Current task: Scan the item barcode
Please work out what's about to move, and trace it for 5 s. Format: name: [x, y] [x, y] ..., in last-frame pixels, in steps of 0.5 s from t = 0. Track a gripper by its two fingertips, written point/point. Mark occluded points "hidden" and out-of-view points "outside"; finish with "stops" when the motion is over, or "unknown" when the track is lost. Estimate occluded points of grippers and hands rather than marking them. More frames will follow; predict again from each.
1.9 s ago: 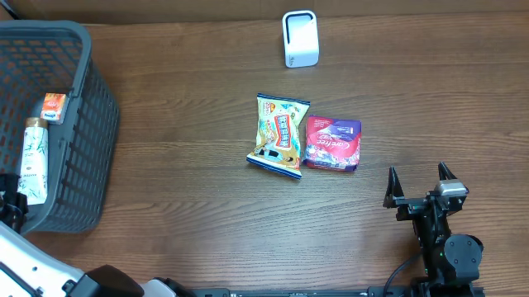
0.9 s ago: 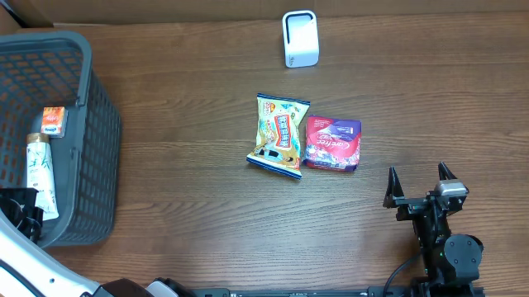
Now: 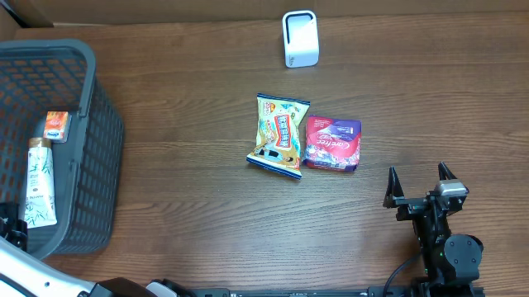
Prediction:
robot's left gripper: [22, 249]/[22, 249] outside outside/[11, 116] outside/[33, 136] [2, 174]/[45, 152] [21, 179]/[60, 163] [15, 169]/[55, 159] [16, 164]/[56, 160] [27, 170]/[65, 166] [35, 178]/[67, 172] [44, 177]/[75, 170]

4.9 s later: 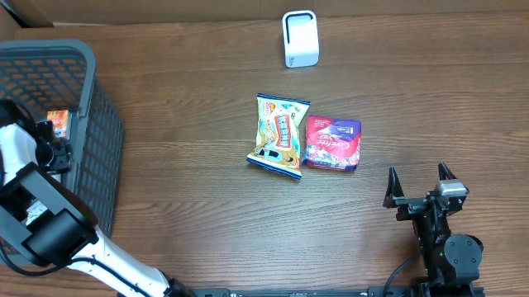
white tube with gold cap: [45, 182] [46, 182] [45, 174] [40, 155] [36, 136] [43, 76] [115, 39] [219, 53] [289, 99] [299, 124] [296, 139]
robot's left gripper: [41, 176]/[72, 170] [58, 184]/[77, 180] [62, 185]/[74, 181] [64, 183]/[65, 183] [39, 144]/[39, 144] [28, 61]/[28, 61] [113, 17]/[114, 17] [231, 45]/[232, 45] [298, 97]/[298, 97] [306, 128]/[307, 128] [289, 136]/[291, 135]

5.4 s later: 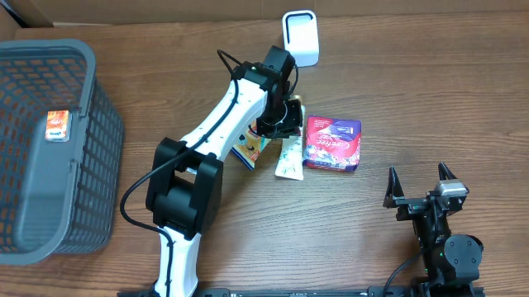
robot's left gripper: [291, 135]/[297, 134] [302, 131]/[313, 127] [252, 77]/[278, 71] [111, 41]/[153, 21] outside/[18, 53] outside/[35, 93] [18, 127]/[56, 107] [4, 143]/[44, 117] outside/[41, 108] [8, 151]/[50, 124] [23, 137]/[64, 120]

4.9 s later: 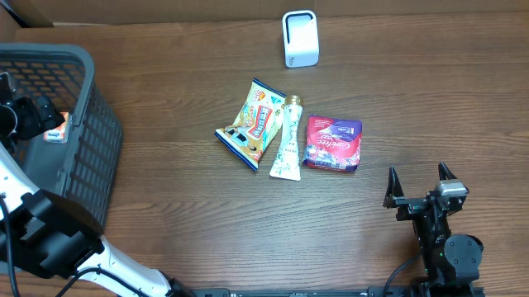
small orange tissue pack: [57, 127] [57, 127] [57, 127] [58, 126] [60, 125] [60, 123] [46, 111] [11, 62] [80, 53] [231, 109] [273, 185]
robot's left gripper: [20, 140]/[61, 120] [29, 135]/[69, 121] [40, 138]/[78, 127] [45, 133]/[75, 127] [55, 134]/[75, 131] [66, 134]/[67, 134] [45, 119]/[45, 119] outside [101, 50]/[101, 50] [243, 94]/[243, 94] [273, 118]/[276, 118]

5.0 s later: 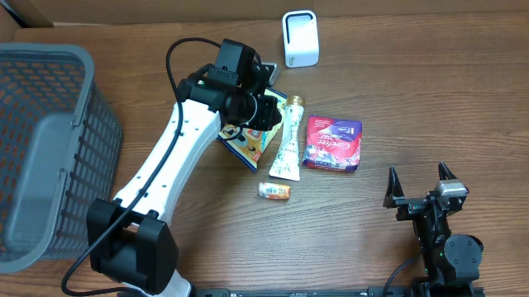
robot's left gripper: [272, 118]/[277, 118] [231, 88]/[272, 94] [157, 89]/[206, 86] [94, 93]/[133, 79] [82, 106]/[134, 86] [67, 122]/[125, 99] [77, 116]/[130, 90] [82, 113]/[133, 87] stops
robot's right gripper: [390, 169]/[436, 164] [390, 169]/[436, 164] [390, 169]/[436, 164] [390, 169]/[436, 164] [390, 169]/[436, 164] [390, 169]/[436, 164] [390, 169]/[436, 164] [371, 182]/[415, 156] [375, 183]/[420, 151] [354, 132]/[380, 109] [352, 113]/[379, 128]

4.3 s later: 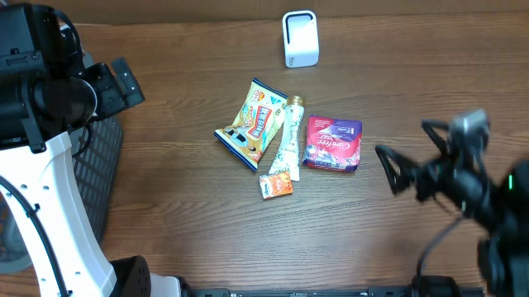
pink and purple Carefree pack: [332, 144] [332, 144] [332, 144] [332, 144] [334, 145] [344, 147] [355, 149] stops
robot's right gripper: [377, 147]/[418, 122] [345, 111]/[367, 110] [348, 118]/[375, 135] [338, 132]/[362, 144] [341, 143]/[358, 151] [361, 148]/[381, 159] [355, 126]/[381, 135] [316, 140]/[349, 138] [327, 135]/[359, 133] [331, 144]/[363, 142] [336, 147]/[366, 144]

